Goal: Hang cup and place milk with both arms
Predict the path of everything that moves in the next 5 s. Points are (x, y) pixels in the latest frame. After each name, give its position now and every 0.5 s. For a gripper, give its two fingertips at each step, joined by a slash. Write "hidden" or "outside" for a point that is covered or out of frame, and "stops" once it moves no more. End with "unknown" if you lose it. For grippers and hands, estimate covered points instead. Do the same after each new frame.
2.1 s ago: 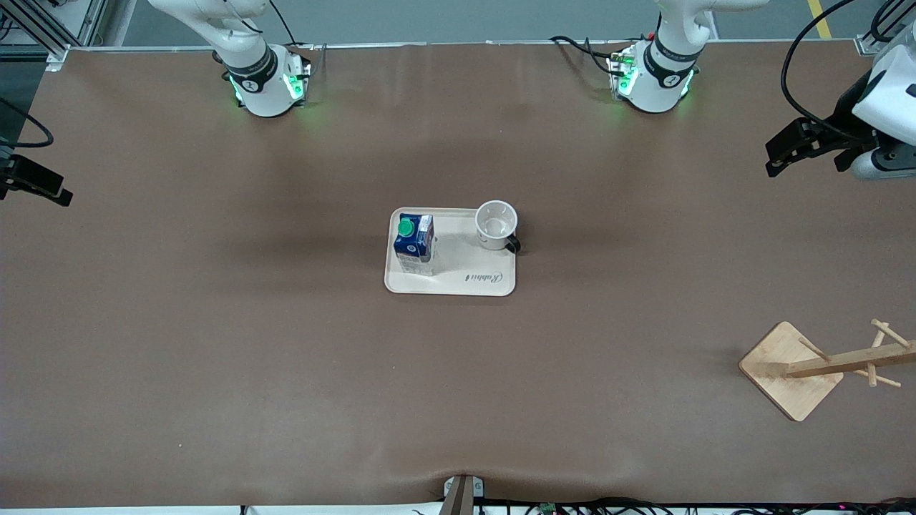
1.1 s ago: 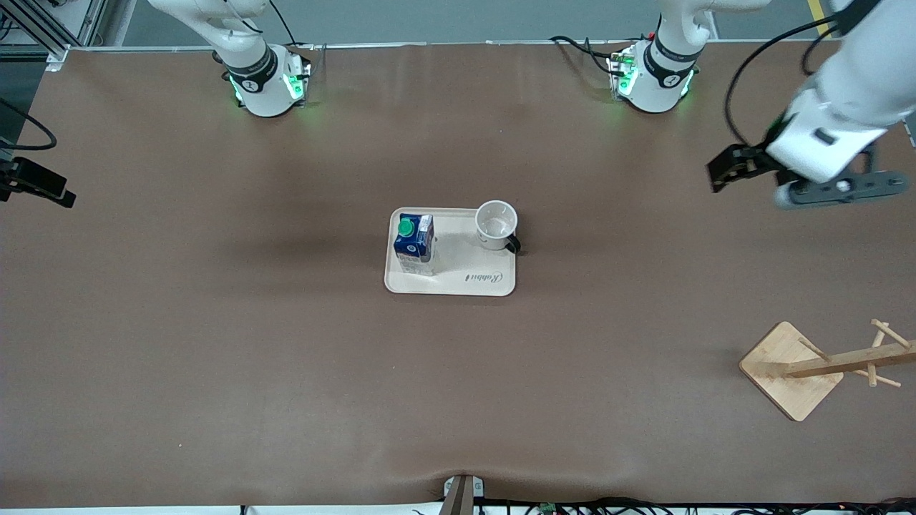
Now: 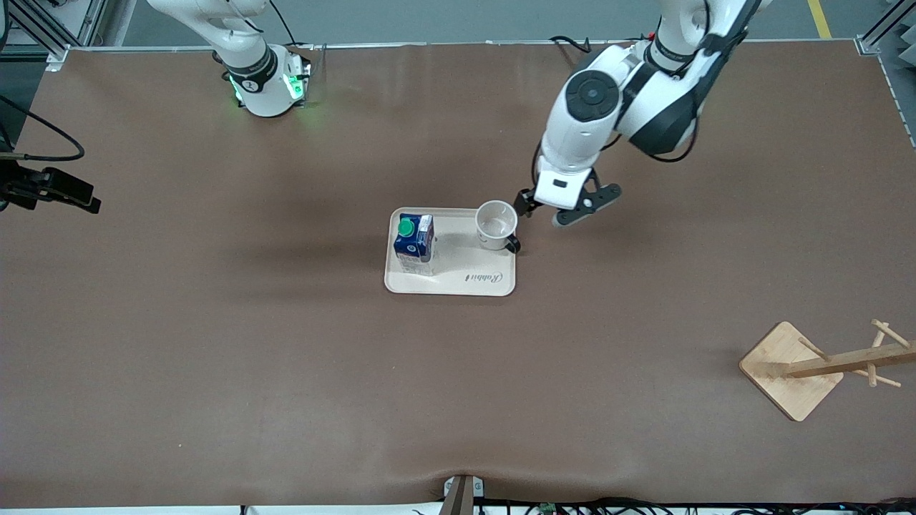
white smiley mug with black handle: (497, 226) (497, 226) (497, 226) (494, 233) (547, 257) (610, 283) (689, 275) (769, 267) (818, 259) (863, 267) (862, 283)
blue and white milk carton: (415, 242) (415, 242) (415, 242) (415, 242) (415, 242) (415, 242) (415, 242) (415, 242) (393, 243) (339, 239) (232, 250)
robot's left gripper: (528, 212)/(564, 193) (493, 215)/(521, 194) (498, 217)/(516, 202) (504, 218)/(506, 216) (534, 234)/(537, 232) (632, 271)/(636, 270) (724, 278)/(728, 278) (797, 263)/(801, 263) (846, 251)/(850, 252) (893, 265)/(897, 265) (888, 281)/(892, 281)
robot's right gripper: (37, 203)/(95, 207) (48, 212)/(106, 215) (68, 234)/(123, 237) (133, 253)/(182, 252) (229, 238)/(274, 242) (343, 216)/(388, 226) (390, 224)/(432, 233) (400, 227)/(436, 235) (391, 221)/(418, 228) (316, 219)/(344, 228) (194, 238)/(221, 243)

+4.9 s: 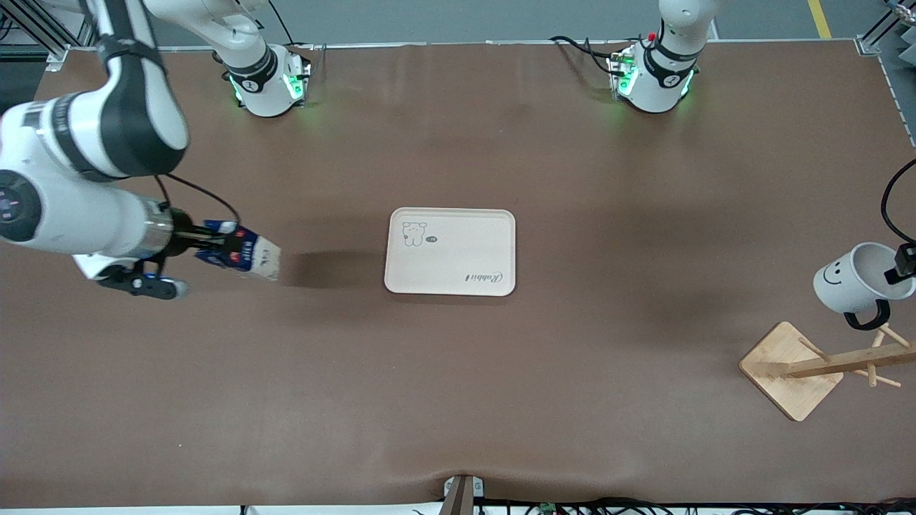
white smiley mug with black handle: (862, 282) (863, 293) (869, 296) (854, 346) (855, 337) (860, 327) (858, 332) (855, 339) (857, 335) stops
blue and white milk carton: (239, 250) (192, 250) (196, 240) stops
robot's left gripper: (889, 279)/(893, 279) (888, 291)/(892, 292) (897, 295)/(900, 296) (865, 302)/(899, 301) (809, 275)/(861, 268) (767, 252)/(826, 246) (758, 238)/(819, 234) (742, 223)/(807, 220) (737, 198)/(799, 193) (744, 173)/(804, 167) (741, 167)/(800, 162)
robot's right gripper: (208, 237)/(236, 243) (153, 238)/(179, 242) (160, 225)/(183, 229) (163, 224)/(187, 228) (148, 218)/(185, 223) (113, 230)/(157, 234) (19, 227)/(76, 232) (15, 183)/(74, 189) (18, 175)/(73, 180) (0, 180)/(59, 185) (9, 175)/(67, 180)

